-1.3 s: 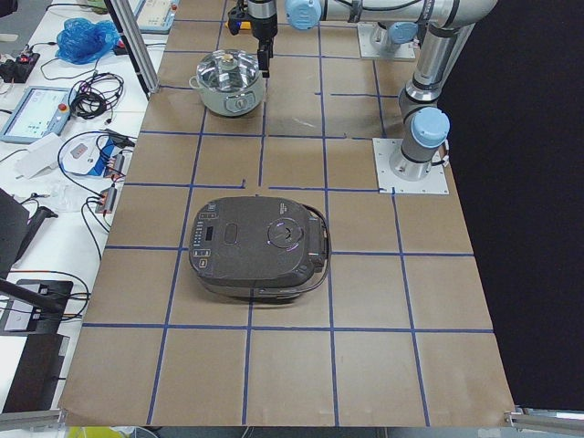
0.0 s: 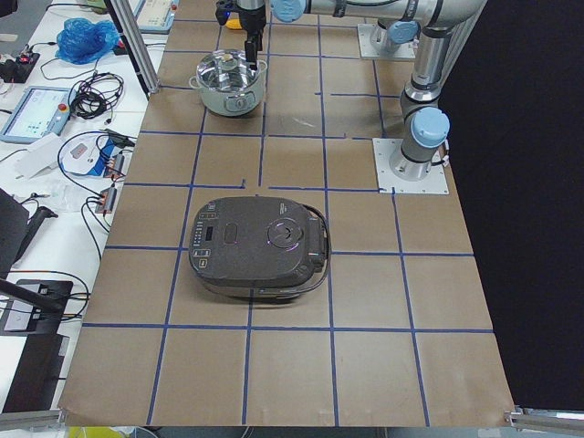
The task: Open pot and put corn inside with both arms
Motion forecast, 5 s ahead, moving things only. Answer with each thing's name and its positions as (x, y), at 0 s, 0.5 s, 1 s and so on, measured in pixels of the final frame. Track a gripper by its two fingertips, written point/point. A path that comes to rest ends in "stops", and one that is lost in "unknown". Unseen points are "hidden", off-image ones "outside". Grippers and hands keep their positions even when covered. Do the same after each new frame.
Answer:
glass pot lid: (228, 69) (228, 69) (228, 69) (228, 69) (229, 69) (229, 68) (230, 67) (232, 65) (232, 70) (223, 116) (218, 144)
yellow corn cob: (240, 24) (240, 24) (240, 24) (240, 24) hidden hidden hidden hidden (233, 10) hidden hidden
left gripper: (253, 70)/(258, 51) (227, 57)/(235, 41) (222, 60)/(231, 45) (219, 64)/(228, 51) (221, 63)/(229, 52) (223, 62)/(229, 52) (226, 60)/(230, 53) (227, 58)/(232, 50) (228, 63)/(232, 54) (217, 111)/(221, 103) (212, 140)/(216, 130)

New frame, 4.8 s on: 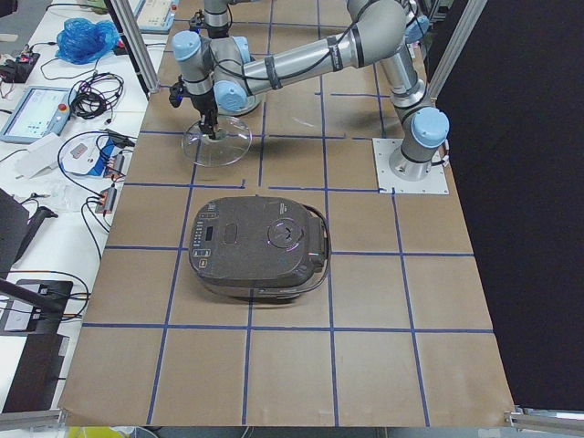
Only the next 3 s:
glass pot lid: (217, 141) (219, 147) (221, 153) (223, 158) stops
left gripper: (212, 138)/(215, 130) (211, 142)/(216, 131) (211, 146)/(217, 132) (214, 143)/(221, 126) (230, 111)/(237, 95) (238, 98)/(245, 81) (247, 85)/(253, 66)
right gripper: (221, 66)/(222, 57) (224, 61)/(225, 50) (227, 57)/(228, 43) (229, 54)/(231, 37) outside outside outside

